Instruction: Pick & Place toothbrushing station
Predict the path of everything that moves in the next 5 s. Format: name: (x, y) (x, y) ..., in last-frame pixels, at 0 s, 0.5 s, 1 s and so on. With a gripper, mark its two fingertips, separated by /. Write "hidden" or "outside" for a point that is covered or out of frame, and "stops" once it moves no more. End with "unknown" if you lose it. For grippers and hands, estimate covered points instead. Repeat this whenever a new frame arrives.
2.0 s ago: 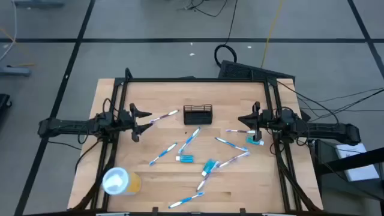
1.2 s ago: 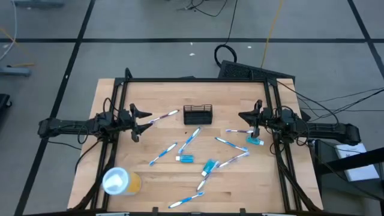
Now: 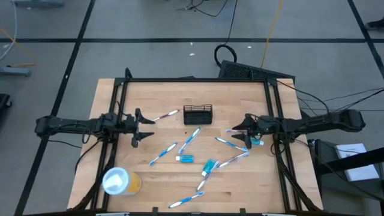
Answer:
robot's left gripper: (156, 124)/(155, 134) (158, 126)/(157, 136) (158, 126)/(157, 136) (157, 126)/(157, 136) (157, 126)/(157, 136) (157, 126)/(157, 135) (157, 125)/(157, 135) (157, 125)/(157, 135) (158, 124)/(157, 134) (165, 126)/(165, 135) (203, 129)/(202, 137)
robot's right gripper: (231, 136)/(231, 129) (227, 146)/(227, 139) (234, 147)/(235, 139) (246, 144)/(247, 136) (256, 146)/(258, 138) (262, 146)/(263, 143) (266, 147)/(266, 147) (268, 147)/(268, 147) (261, 150)/(261, 150) (253, 145)/(253, 145) (246, 139)/(246, 139)

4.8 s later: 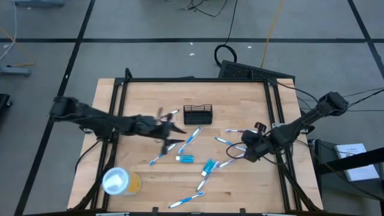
robot's left gripper: (189, 132)/(188, 139) (222, 132)/(220, 142) (238, 130)/(236, 140) (246, 135)/(244, 145) (247, 131)/(245, 142) (234, 135)/(232, 145) stops
robot's right gripper: (246, 140)/(246, 140) (249, 139)/(250, 136) (252, 139)/(252, 130) (261, 136)/(259, 127) (265, 134)/(262, 126) (253, 140)/(252, 133) (256, 147)/(257, 140) (260, 146)/(261, 140) (260, 146)/(262, 140) (258, 145)/(259, 139) (256, 144)/(258, 137)

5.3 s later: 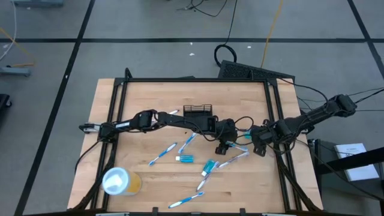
small blue mouthwash bottle with white cap: (252, 136) (251, 136) (250, 136) hidden hidden (232, 142) (233, 140) (232, 139) (216, 145) (205, 148) (202, 149)
robot's left gripper: (233, 136)/(231, 146) (232, 137)/(230, 146) (230, 137)/(228, 146) (228, 136)/(226, 145) (222, 136)/(220, 145) (209, 134)/(206, 143) (195, 121)/(193, 131) (179, 132)/(180, 142) (180, 137)/(181, 148) stops
robot's right gripper: (256, 143)/(259, 135) (257, 140)/(261, 133) (257, 140)/(260, 135) (256, 141)/(257, 138) (250, 142)/(252, 140) (238, 144)/(238, 141) (237, 140)/(237, 137) (235, 140)/(236, 137) (220, 147)/(220, 144) (208, 151)/(207, 148) (207, 154)/(207, 143)

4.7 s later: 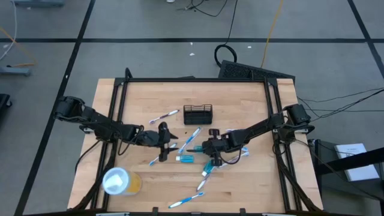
small blue mouthwash bottle with white cap: (202, 149) (202, 149) (202, 150) (202, 150) (202, 150) (202, 151) (202, 150) (202, 149) (200, 145) (198, 142) (193, 138)
robot's left gripper: (179, 138)/(179, 149) (179, 139)/(179, 149) (190, 144)/(190, 154) (195, 143)/(195, 153) (197, 146)/(196, 156) (197, 145)/(197, 155) (197, 147)/(197, 152) (196, 145)/(197, 150) (195, 143)/(195, 148) (192, 138)/(192, 143) (184, 133)/(185, 138)
robot's right gripper: (207, 152)/(207, 146) (209, 152)/(209, 142) (218, 150)/(219, 140) (222, 153)/(223, 143) (222, 153)/(223, 143) (222, 154)/(223, 144) (222, 154)/(223, 144) (222, 154)/(223, 144) (227, 150)/(229, 141) (227, 149)/(229, 139) (217, 146)/(218, 135)

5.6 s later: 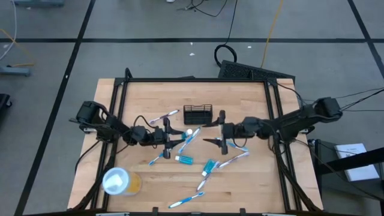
small blue mouthwash bottle with white cap: (187, 134) (190, 132) (192, 130) (192, 129) (192, 129) (192, 129) (192, 129) (192, 129) (192, 126) (192, 117) (194, 108)
robot's left gripper: (186, 133)/(186, 139) (190, 130)/(191, 136) (190, 129)/(191, 135) (190, 129)/(191, 135) (191, 129)/(191, 135) (191, 129)/(191, 134) (191, 129)/(191, 134) (190, 127)/(191, 135) (182, 119)/(185, 129) (174, 118)/(177, 127) (174, 119)/(177, 128)
robot's right gripper: (202, 138)/(202, 126) (199, 133)/(198, 122) (199, 130)/(198, 119) (194, 130)/(193, 121) (192, 129)/(191, 121) (191, 130)/(190, 124) (191, 130)/(190, 126) (191, 130)/(190, 126) (191, 127)/(190, 123) (188, 113)/(188, 110) (190, 104)/(191, 101)

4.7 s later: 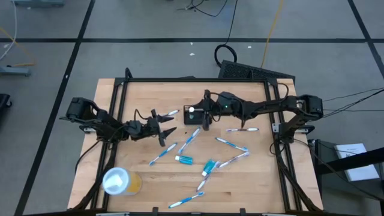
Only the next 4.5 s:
small blue mouthwash bottle with white cap: (191, 113) (195, 106) (194, 109) (194, 109) (194, 109) (192, 121) (192, 129) (190, 132) stops
robot's left gripper: (174, 119)/(177, 128) (174, 119)/(177, 128) (174, 119)/(177, 128) (174, 119)/(177, 128) (174, 119)/(177, 128) (176, 122)/(178, 131) (189, 130)/(190, 140) (194, 130)/(195, 139) stops
robot's right gripper: (189, 110)/(189, 106) (191, 104)/(192, 100) (190, 106)/(191, 103) (191, 106)/(192, 103) (190, 107)/(191, 103) (188, 117)/(188, 114) (188, 129)/(188, 125) (186, 131)/(186, 127) stops

